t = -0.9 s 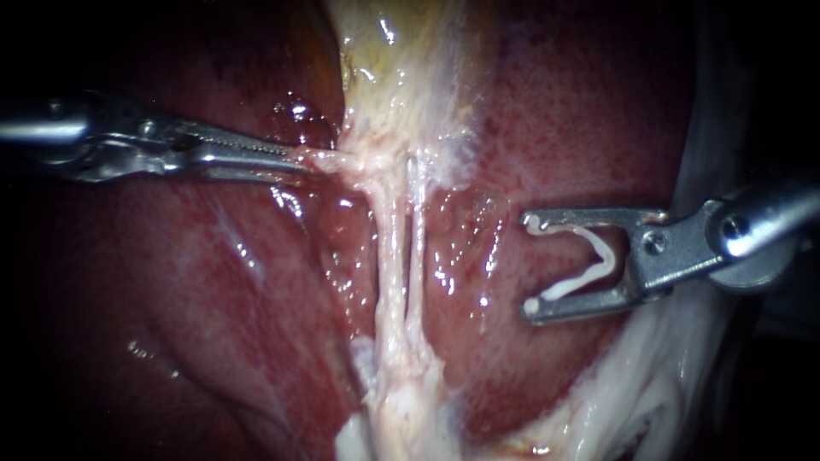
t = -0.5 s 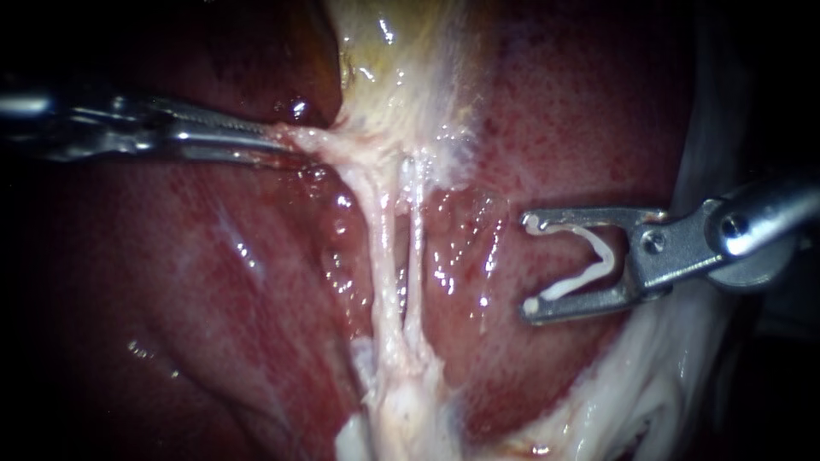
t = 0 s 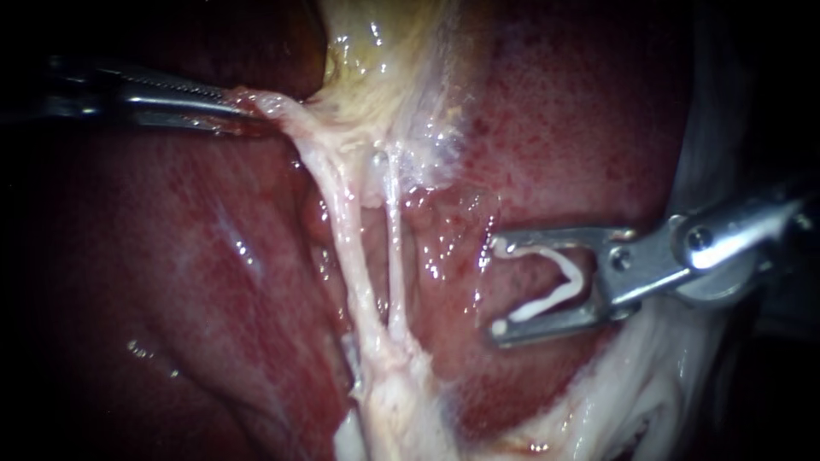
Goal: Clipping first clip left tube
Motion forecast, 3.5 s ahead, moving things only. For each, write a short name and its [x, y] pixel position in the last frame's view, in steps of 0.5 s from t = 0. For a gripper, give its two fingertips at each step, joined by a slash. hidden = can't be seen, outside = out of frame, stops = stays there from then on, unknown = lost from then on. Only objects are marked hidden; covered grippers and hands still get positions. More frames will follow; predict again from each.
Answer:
white surgical clip: [539, 284] [452, 307] [430, 309] [409, 319] [369, 333] [363, 345] [357, 358] [354, 365]
right gripper: [491, 242]/[491, 338] [410, 269]/[401, 353] [392, 274]/[382, 348] [373, 292]/[360, 364] [327, 305]/[322, 375] [318, 317]/[315, 389] [309, 329]/[309, 402] [304, 337]/[305, 410]

